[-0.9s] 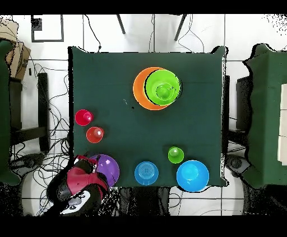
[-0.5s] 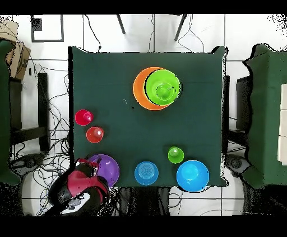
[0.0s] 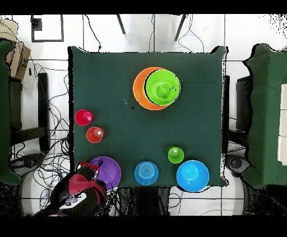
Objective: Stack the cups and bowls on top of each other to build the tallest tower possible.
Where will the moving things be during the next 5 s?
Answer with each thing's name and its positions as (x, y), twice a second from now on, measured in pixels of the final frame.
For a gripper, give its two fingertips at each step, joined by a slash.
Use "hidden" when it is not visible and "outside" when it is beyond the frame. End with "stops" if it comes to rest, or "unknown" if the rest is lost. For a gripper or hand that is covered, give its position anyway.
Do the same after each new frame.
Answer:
purple bowl: (104, 173) (105, 174) (110, 170) (114, 165) (119, 158) (128, 152) (127, 153) (126, 148) (136, 133) (141, 129) (157, 122)
gripper: (93, 157)/(100, 159) (95, 157)/(102, 160) (99, 157)/(101, 158) (101, 154)/(104, 155) (110, 144)/(110, 144) (117, 139)/(117, 139) (115, 141)/(115, 141) (115, 136)/(115, 136) (125, 119)/(125, 119) (134, 107)/(134, 107) (147, 104)/(147, 104)

